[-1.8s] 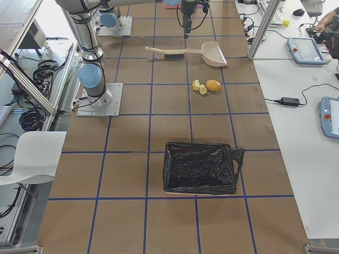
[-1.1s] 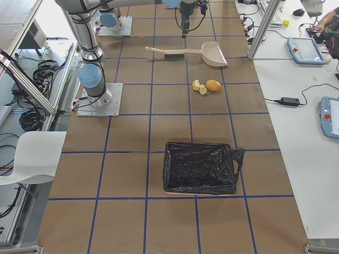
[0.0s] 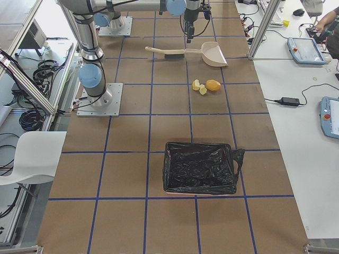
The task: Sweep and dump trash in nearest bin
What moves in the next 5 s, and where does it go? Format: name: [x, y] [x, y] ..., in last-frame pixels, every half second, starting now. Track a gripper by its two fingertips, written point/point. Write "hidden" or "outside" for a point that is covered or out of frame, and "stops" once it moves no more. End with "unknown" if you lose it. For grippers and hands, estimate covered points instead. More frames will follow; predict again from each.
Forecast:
robot's left gripper: [163, 7]/[162, 15] [156, 30]/[155, 39] [156, 41]/[154, 50] [154, 45]/[152, 53] [153, 47]/[151, 54] [153, 48]/[152, 54] [153, 50]/[152, 53] [153, 50]/[152, 52] [153, 46]/[152, 48] [153, 38]/[153, 40] [162, 20]/[162, 23]
robot's right gripper: [186, 33]/[188, 43] [191, 35]/[194, 45] [194, 38]/[198, 48] [193, 40]/[197, 50] [193, 41]/[197, 50] [193, 41]/[197, 50] [193, 41]/[197, 50] [193, 41]/[197, 50] [191, 43]/[196, 52] [190, 45]/[194, 54] [188, 43]/[193, 52]

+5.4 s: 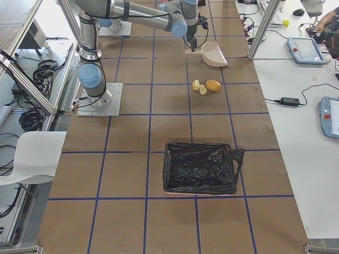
robot's left gripper: [171, 1]/[171, 3] outside outside stops
robot's right gripper: [189, 43]/[193, 52] [189, 44]/[193, 53] [190, 47]/[194, 56] [188, 48]/[191, 57] [188, 50]/[190, 57] [189, 51]/[191, 58] [189, 52]/[191, 57] [188, 51]/[191, 57] [189, 52]/[190, 56] [190, 53]/[191, 56] [191, 51]/[193, 54]

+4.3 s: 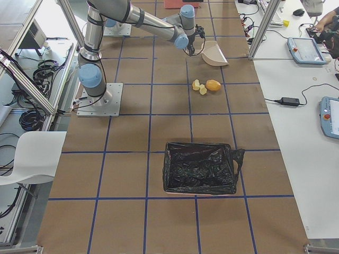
beige dustpan: [212, 53] [214, 51] [216, 49] [219, 50] [220, 61] [219, 77] [217, 92] [206, 99] [201, 103] [204, 104] [205, 103]
robot's right gripper: [189, 53]/[191, 56] [191, 52]/[192, 55] [193, 48]/[195, 51] [196, 49]/[199, 52] [198, 59]/[201, 62] [199, 80]/[204, 83] [200, 100]/[206, 103] [201, 113]/[208, 113] [205, 120]/[211, 120] stops

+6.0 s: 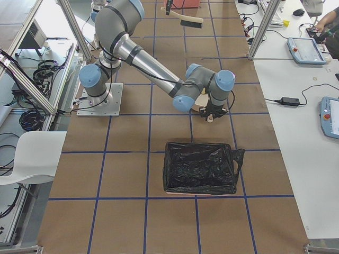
beige hand brush with dark bristles: [186, 20] [191, 42] [193, 59] [192, 64] [193, 69] [194, 72] [195, 74] [196, 75] stops
robot's left gripper: [169, 13]/[168, 16] [176, 38]/[175, 41] [174, 56]/[174, 59] [174, 65]/[174, 68] [174, 71]/[175, 74] [175, 76]/[176, 79] [175, 78]/[176, 81] [177, 80]/[179, 83] stops

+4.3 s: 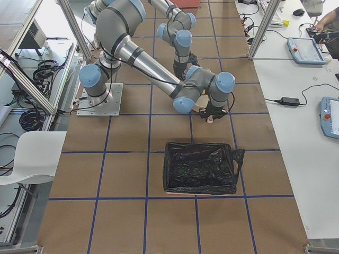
beige hand brush with dark bristles: [196, 76] [196, 77] [196, 78] [196, 79] [196, 80] [198, 81] [198, 84] [198, 86] [198, 89] [197, 92] [197, 94]
pale yellow food scrap: [203, 89] [203, 89] [203, 89] [203, 89] [203, 89] [203, 90] [204, 92] [205, 94] [204, 97] [203, 100] [202, 102]

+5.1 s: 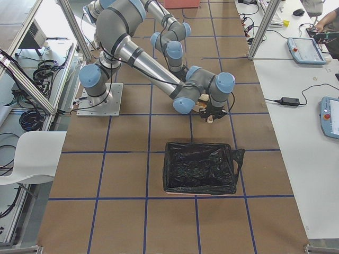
beige hand brush with dark bristles: [197, 95] [197, 91] [197, 84] [199, 72] [191, 61] [184, 49] [177, 43] [172, 46] [167, 49] stops
beige dustpan: [205, 103] [205, 102] [205, 101] [205, 101] [210, 102] [214, 104] [216, 111] [213, 127] [210, 142] [199, 154] [188, 165]
orange potato-shaped lump: hidden hidden hidden hidden hidden hidden [220, 112] [215, 129] [210, 147] [200, 155] [190, 163]
pale yellow food scrap: hidden hidden hidden hidden hidden hidden [202, 105] [199, 117] [197, 129] [188, 137] [178, 145]
pale yellow food scrap: [201, 103] [201, 102] [201, 101] [201, 101] hidden hidden hidden hidden [195, 142] [184, 152] [173, 162]
robot's left gripper: [179, 84]/[177, 87] [179, 81]/[176, 84] [179, 74]/[176, 76] [183, 62]/[180, 65] [182, 40]/[180, 43] [170, 33]/[168, 36] [153, 39]/[152, 41] [147, 42]/[146, 45] [149, 43]/[148, 46] [150, 44]/[149, 47] [150, 47]/[149, 49]
robot's right gripper: [206, 121]/[212, 121] [206, 120]/[212, 120] [206, 119]/[212, 119] [206, 119]/[212, 120] [207, 120]/[213, 121] [206, 121]/[212, 123] [202, 129]/[209, 131] [194, 142]/[200, 146] [178, 160]/[184, 165] [164, 175]/[170, 181] [151, 185]/[156, 191]

